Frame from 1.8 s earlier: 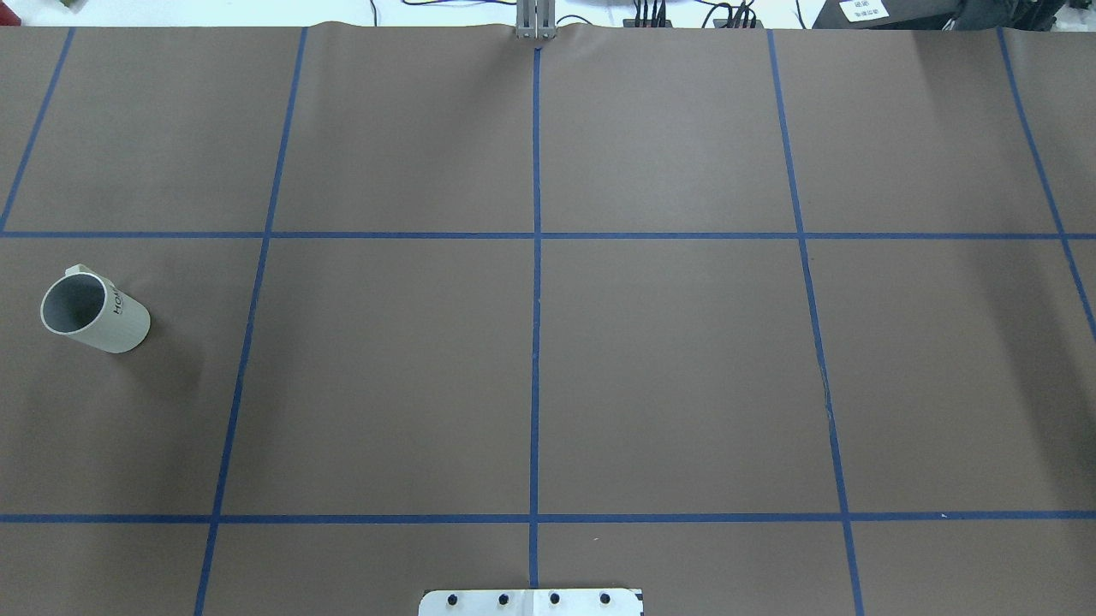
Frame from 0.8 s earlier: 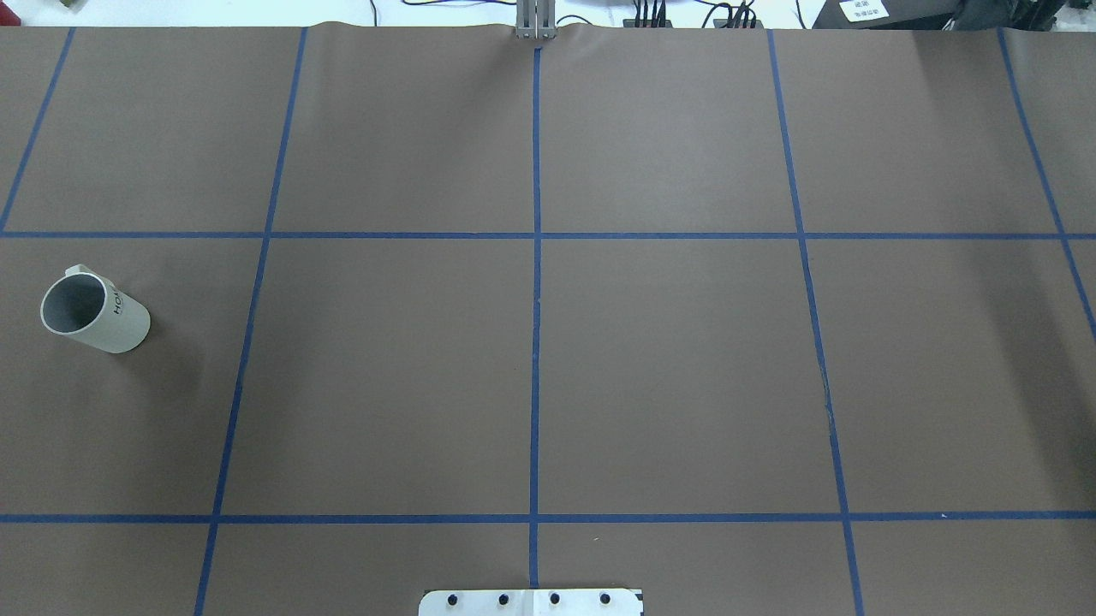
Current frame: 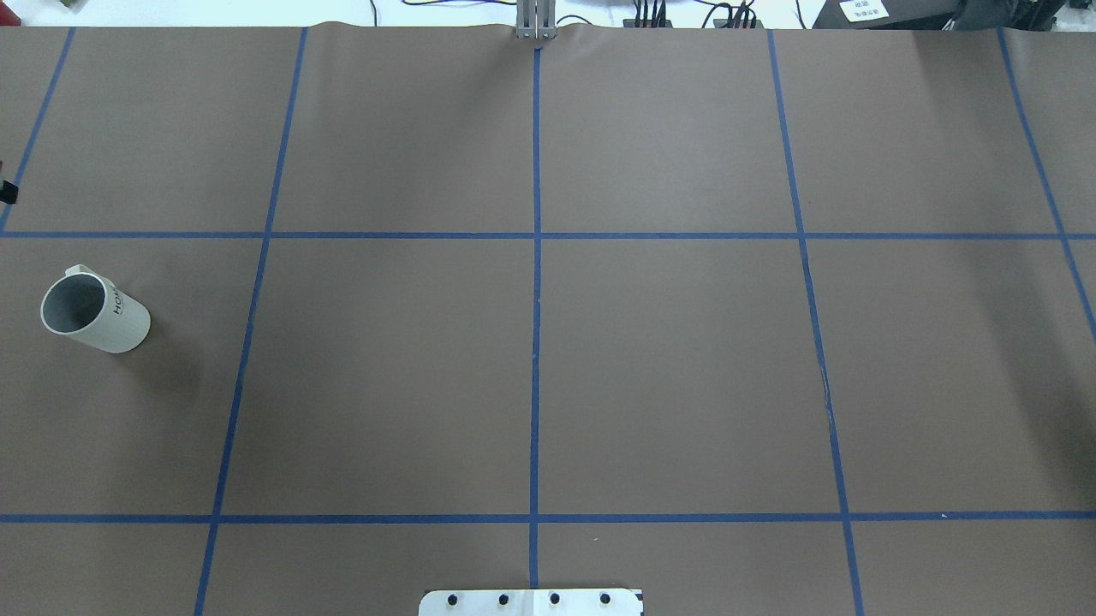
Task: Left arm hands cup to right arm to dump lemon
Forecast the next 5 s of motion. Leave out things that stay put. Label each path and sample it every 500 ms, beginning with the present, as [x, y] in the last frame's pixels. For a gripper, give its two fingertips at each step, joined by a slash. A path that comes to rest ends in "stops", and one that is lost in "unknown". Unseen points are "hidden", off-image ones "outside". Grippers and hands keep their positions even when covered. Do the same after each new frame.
white mug: [96, 311] [96, 311] [96, 311] [96, 311] [99, 294] [103, 274] [124, 219] [161, 170] [295, 101] [377, 99] [412, 110]
robot's left gripper: outside/[6, 196] [1, 263]/[69, 250] [6, 298]/[75, 286] [14, 316]/[83, 305] [40, 325]/[83, 318] [66, 311]/[69, 310] [80, 229]/[83, 229] [161, 140]/[164, 139] [264, 112]/[267, 110] [351, 112]/[353, 110] [393, 129]/[395, 126]
robot's right gripper: outside outside outside outside outside outside outside [1010, 128]/[1070, 115] [839, 124]/[901, 103] [699, 150]/[756, 122] [599, 191]/[655, 154]

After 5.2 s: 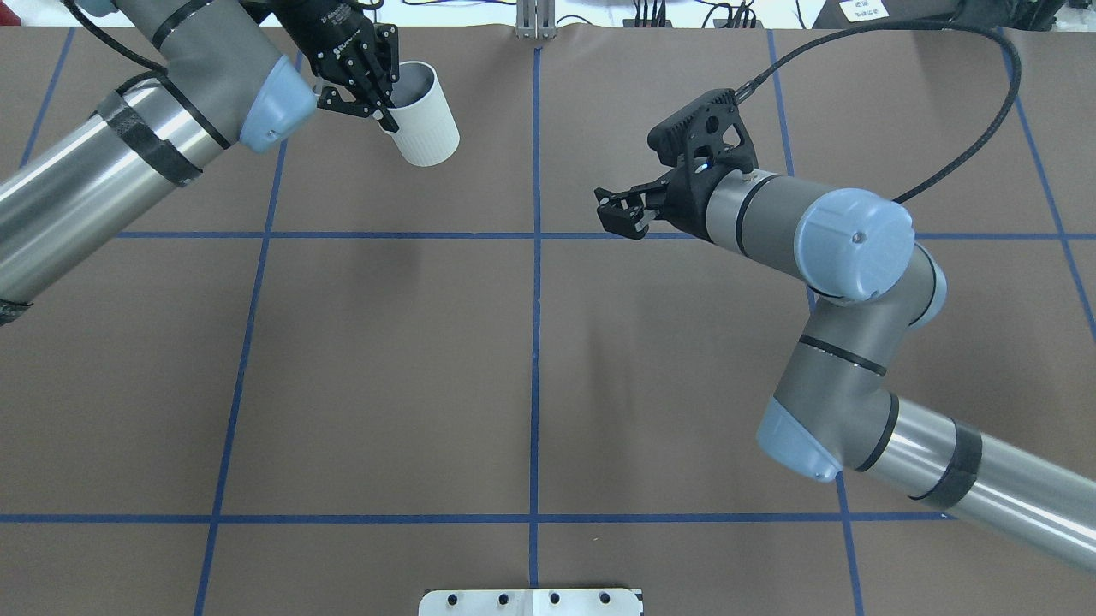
white mug: [420, 115] [453, 124] [499, 148] [516, 168] [540, 189] [549, 195] [555, 199] [558, 200] [558, 199] [561, 196] [582, 184]
robot's left gripper: [397, 129]/[399, 126] [426, 134]/[427, 132] [468, 159]/[470, 157] [491, 187]/[493, 184] [510, 204]/[512, 202] [525, 217]/[527, 215] [529, 221]/[531, 219] [533, 226]/[535, 223] [534, 227]/[536, 225] [507, 233]/[549, 192] [465, 178]/[519, 123]
robot's right gripper: [579, 207]/[635, 167] [534, 233]/[591, 188] [531, 233]/[588, 188] [530, 232]/[587, 188] [530, 234]/[587, 190] [532, 235]/[589, 191] [534, 236]/[591, 193] [534, 235]/[590, 192] [534, 234]/[588, 193] [535, 231]/[588, 194] [575, 210]/[629, 178]

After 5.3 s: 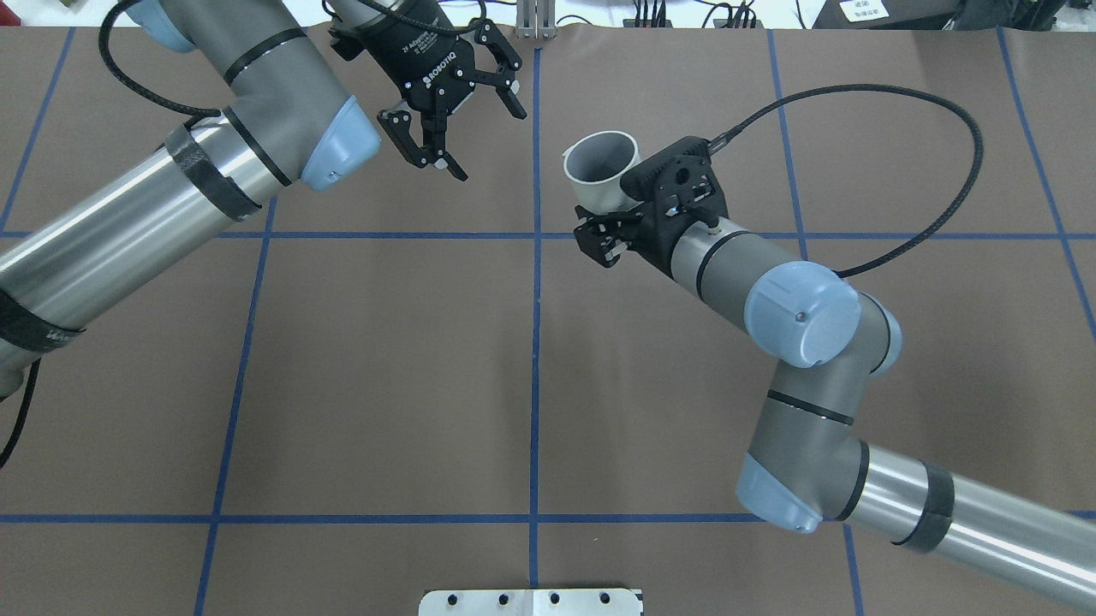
white mug: [603, 175] [876, 97] [1069, 127] hidden hidden hidden hidden hidden hidden hidden hidden
robot's left gripper: [449, 148]/[501, 91] [402, 103]/[455, 48] [381, 86]/[433, 31] [355, 75]/[408, 24] [264, 90]/[324, 57] [176, 95]/[246, 77] [159, 96]/[232, 81] stops
robot's right gripper: [653, 175]/[710, 149] [839, 124]/[903, 104] [1036, 162]/outside outside outside outside outside outside outside outside outside

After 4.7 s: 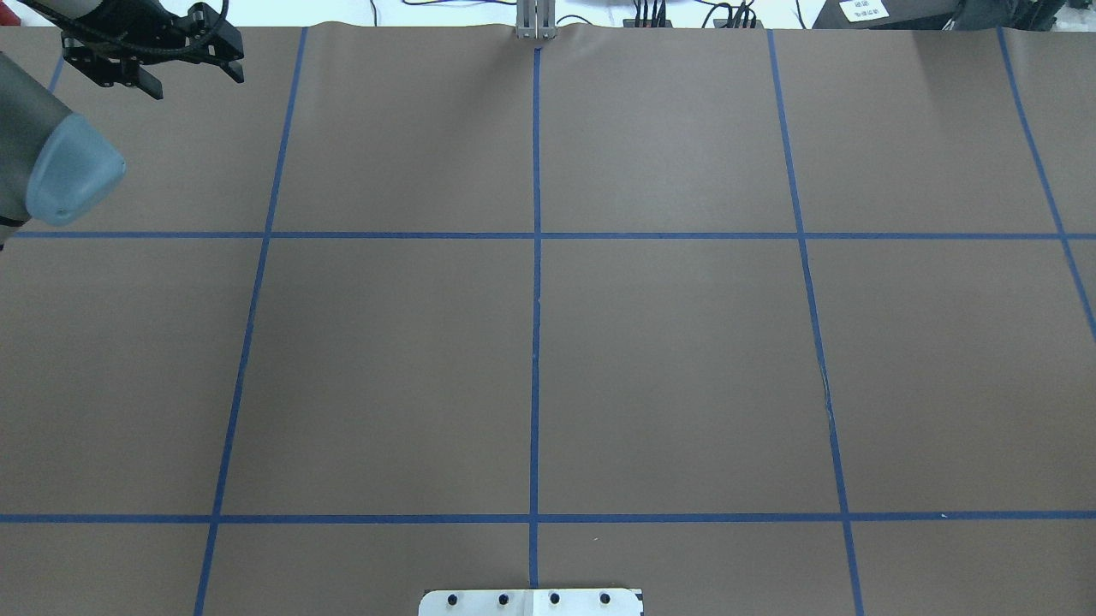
robot's left gripper: [164, 91]/[238, 77] [165, 90]/[239, 75] [164, 88]/[239, 74] [164, 88]/[238, 74] [164, 87]/[239, 73] [165, 86]/[239, 72] [165, 86]/[240, 72] [170, 81]/[245, 67] [176, 72]/[253, 59] stops

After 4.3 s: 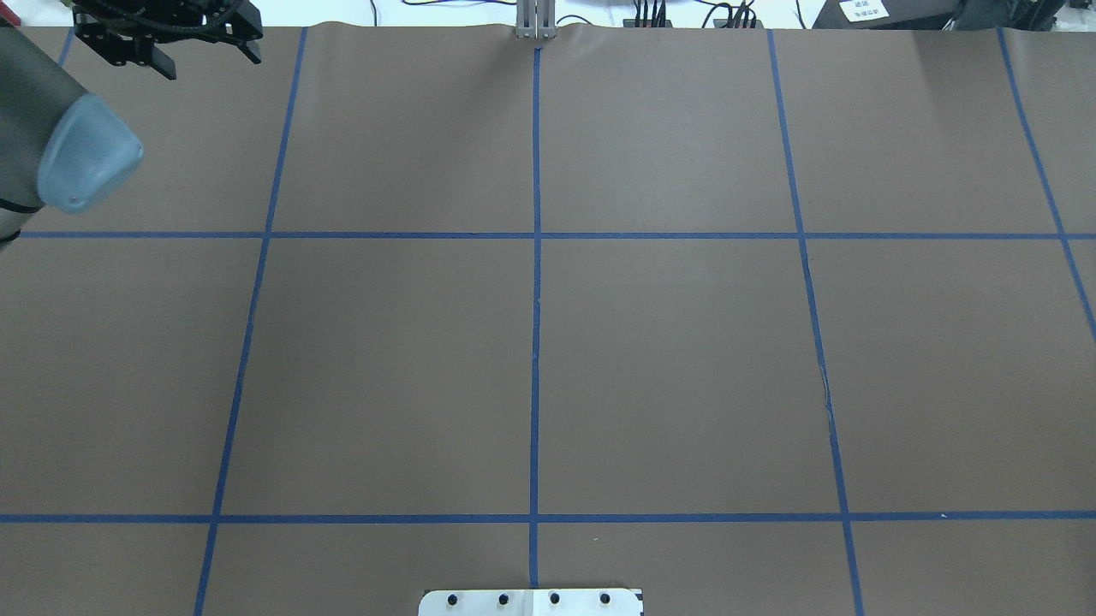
robot's left gripper: [177, 71]/[254, 58] [176, 72]/[254, 58] [177, 71]/[255, 57] [177, 71]/[255, 57] [177, 71]/[255, 58] [186, 76]/[263, 63] [193, 82]/[270, 70] [194, 88]/[271, 76] [196, 102]/[272, 90] [208, 113]/[283, 102] [212, 115]/[287, 103]

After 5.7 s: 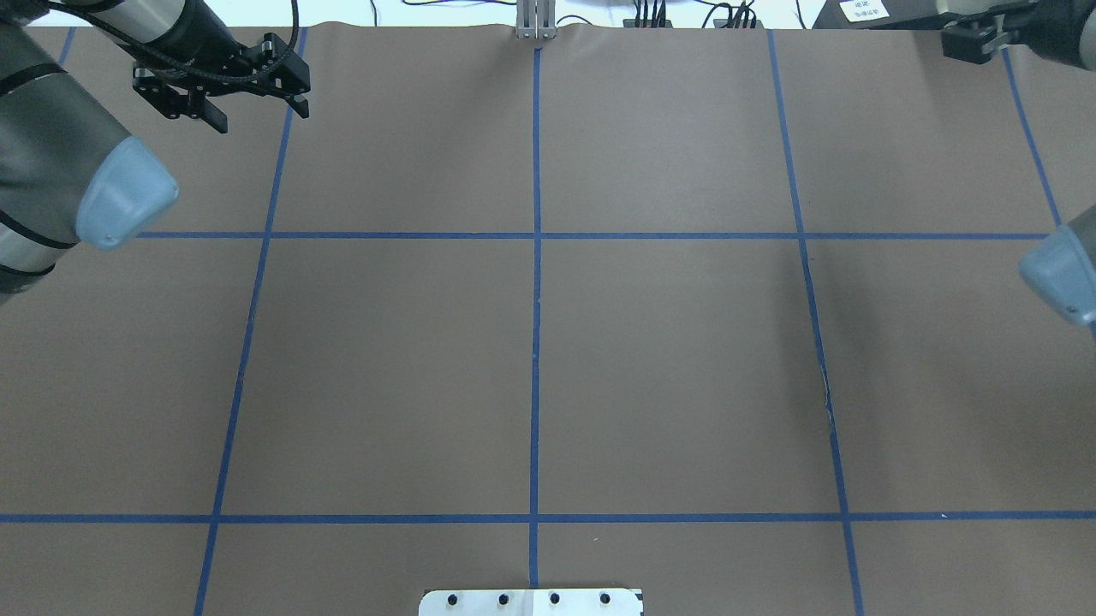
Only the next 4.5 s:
white mug: hidden [853, 36] [785, 72] [708, 112] [632, 152] [618, 160] stops
robot's left gripper: [229, 125]/[303, 112] [246, 133]/[319, 115] [286, 139]/[358, 114] [344, 161]/[414, 126] [434, 184]/[506, 144] [491, 174]/[561, 134] [517, 180]/[584, 142] [541, 190]/[594, 160] [564, 186]/[601, 166] [572, 186]/[601, 171]
robot's right gripper: [937, 21]/outside [785, 91]/[853, 54] [646, 144]/[712, 108] [608, 169]/[674, 135] [592, 185]/[657, 152] [591, 189]/[656, 155] stops

